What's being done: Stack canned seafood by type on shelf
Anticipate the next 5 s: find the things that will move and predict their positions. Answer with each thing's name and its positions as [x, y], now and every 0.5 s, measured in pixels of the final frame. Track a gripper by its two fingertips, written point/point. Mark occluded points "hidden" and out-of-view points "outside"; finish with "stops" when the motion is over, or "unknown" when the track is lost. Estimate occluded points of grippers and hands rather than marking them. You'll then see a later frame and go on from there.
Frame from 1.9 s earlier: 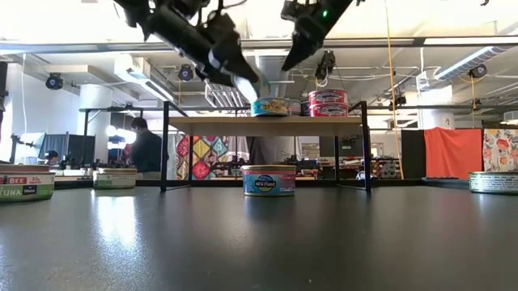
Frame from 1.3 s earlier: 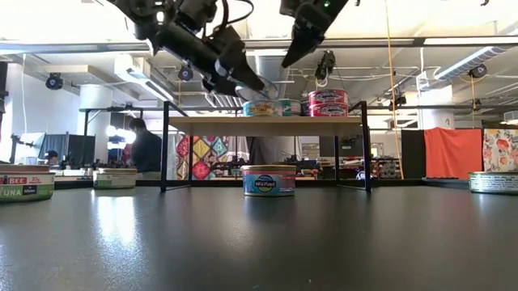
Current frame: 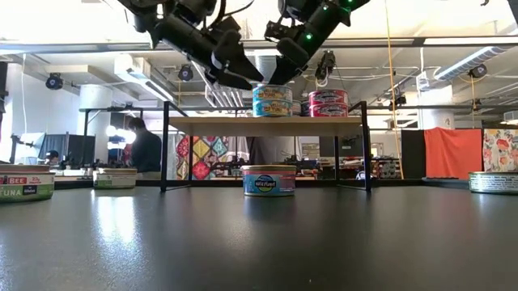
blue and yellow tuna can: [272, 94] [273, 95] [274, 95] [274, 94] [274, 94] [278, 91] [277, 94] [277, 94] [281, 94] [284, 94] [287, 95]
blue and yellow tuna can: [272, 108] [273, 108] [274, 108] [274, 108] [274, 108] [278, 107] [277, 108] [277, 108] [282, 108] [285, 109] [288, 109]
left gripper: [263, 79]/[252, 88] [247, 101]/[231, 99] [252, 106]/[234, 103] [254, 100]/[235, 98] [254, 97]/[236, 95] [260, 91]/[242, 90] [256, 92]/[240, 91] [260, 100]/[242, 100] [265, 108]/[245, 108] [267, 110]/[247, 109] [269, 110]/[248, 110]
right gripper: [268, 85]/[274, 86] [267, 76]/[270, 78] [292, 73]/[296, 75] [293, 83]/[297, 85] [294, 91]/[297, 92] [297, 93]/[300, 95] [297, 91]/[300, 93] [285, 82]/[288, 84] [288, 83]/[292, 85] stops

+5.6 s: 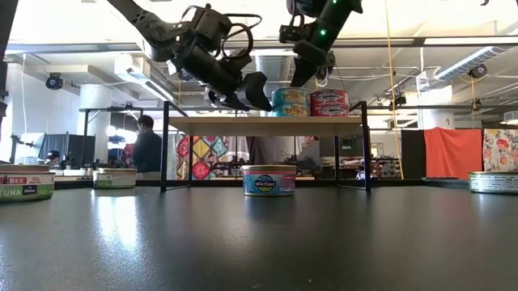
green Bumble Bee tuna can: [14, 187] [14, 187] [14, 187] [14, 187] [14, 187] [14, 187] [14, 187] [14, 187] [14, 187] [19, 187] [47, 187]
left gripper: [271, 110]/[249, 110] [255, 68]/[244, 80] [238, 26]/[238, 50] [223, 67]/[218, 80] [207, 107]/[197, 111] [268, 53]/[241, 76] [249, 52]/[219, 76] [145, 81]/[132, 91] [31, 126]/[38, 121] [7, 153]/[8, 149] [42, 171]/[49, 167]
right gripper: [291, 86]/[295, 88] [284, 66]/[289, 68] [278, 45]/[282, 48] [310, 83]/[314, 85] [341, 120]/[345, 123] [334, 119]/[338, 122] [328, 136]/[332, 139] [322, 139]/[326, 142] [321, 141]/[325, 145] [325, 149]/[329, 152] [330, 155]/[334, 158]

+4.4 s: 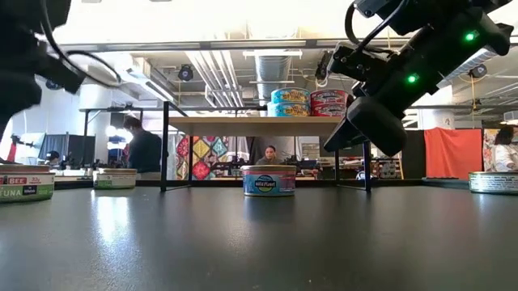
green Bumble Bee tuna can: [14, 187] [41, 187] [90, 188] [145, 189] stops
left gripper: [0, 150]/[0, 145] [35, 168]/[40, 163] [41, 163]/[42, 161] [40, 153]/[34, 154] [42, 209]/[48, 201] [32, 210]/[40, 202] outside outside [80, 208]/[88, 200] [54, 210]/[65, 196] [29, 212]/[46, 188]
right gripper: [324, 148]/[328, 151] [329, 154]/[333, 157] [300, 150]/[304, 153] [263, 143]/[267, 147] [209, 125]/[213, 130] [171, 138]/[176, 143] [172, 124]/[176, 129] [168, 168]/[173, 171] [179, 154]/[184, 158] [218, 121]/[222, 126] [233, 109]/[237, 114]

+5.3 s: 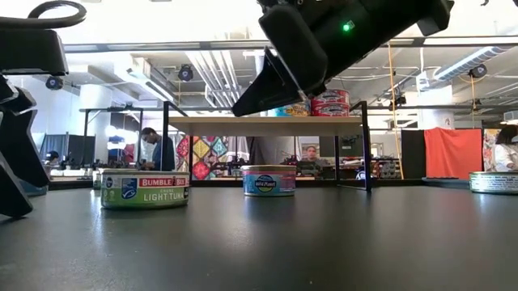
green Bumble Bee tuna can: [145, 189] [145, 189] [130, 189] stops
olive green tuna can: [499, 183] [499, 183] [499, 183] [499, 183] [499, 183] [499, 183] [481, 171] [474, 166] [465, 178] [467, 183] [384, 188]
left gripper: [28, 213]/[45, 185] [50, 213]/[64, 193] [57, 213]/[74, 196] [52, 122]/[53, 118] [147, 37]/[138, 40] [177, 57]/[170, 61] [187, 71]/[182, 74] [185, 76]/[180, 79] [185, 77]/[180, 80] [185, 78]/[180, 81] [185, 82]/[180, 85]
right gripper: [232, 111]/[236, 116] [171, 160]/[176, 165] [140, 158]/[145, 162] [308, 80]/[312, 82] [414, 116]/[418, 118] [470, 153]/[475, 153] [449, 164]/[455, 165] [461, 159]/[467, 159] [458, 154]/[464, 155] [449, 172]/[456, 172] [383, 137]/[388, 139]

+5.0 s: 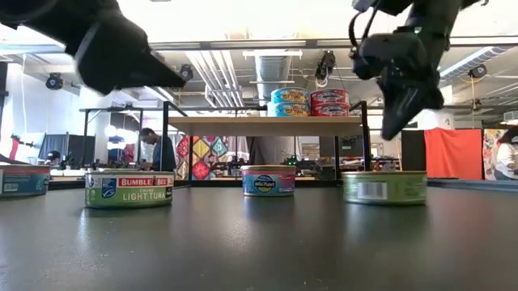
olive green tuna can: [384, 188] [368, 189] [340, 191] [330, 192] [349, 193] [341, 165] [265, 56] [248, 71] [238, 89] [239, 105] [238, 110]
left gripper: [185, 82]/[180, 85] [217, 120]/[207, 154] [287, 215]/[291, 206] [329, 210]/[306, 201] [354, 200]/[325, 196] [354, 163]/[322, 167] [268, 44]/[234, 69] [251, 64]/[223, 76] [240, 84]/[219, 88] [236, 101]/[221, 102] [227, 103]/[219, 108]
right gripper: [383, 137]/[388, 139] [411, 183]/[418, 183] [389, 200]/[396, 202] [379, 188]/[389, 191] [395, 211]/[406, 214] [391, 185]/[402, 188] [313, 71]/[318, 73] [269, 60]/[274, 63] [240, 69]/[244, 72] [235, 91]/[239, 92] [242, 103]/[248, 105]

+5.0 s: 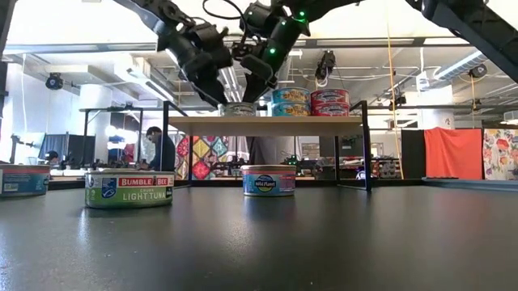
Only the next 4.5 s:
olive green tuna can: [238, 110] [241, 112] [241, 112] [244, 115] [247, 117] [249, 117] [249, 116] [249, 115] [250, 113] [254, 116]
left gripper: [227, 103]/[219, 108] [231, 36]/[227, 48] [193, 39]/[187, 57] [179, 47]/[179, 67] [166, 56]/[170, 78] [157, 56]/[164, 79] [150, 50]/[159, 73] [144, 44]/[154, 67] [139, 47]/[148, 66] [142, 52]/[149, 70]
right gripper: [242, 103]/[248, 105] [245, 107]/[250, 109] [233, 91]/[237, 92] [238, 97]/[242, 99] [243, 103]/[247, 105] [245, 107]/[250, 108] [246, 108]/[250, 109] [246, 109]/[251, 111] [244, 105]/[248, 107] [246, 111]/[250, 112]

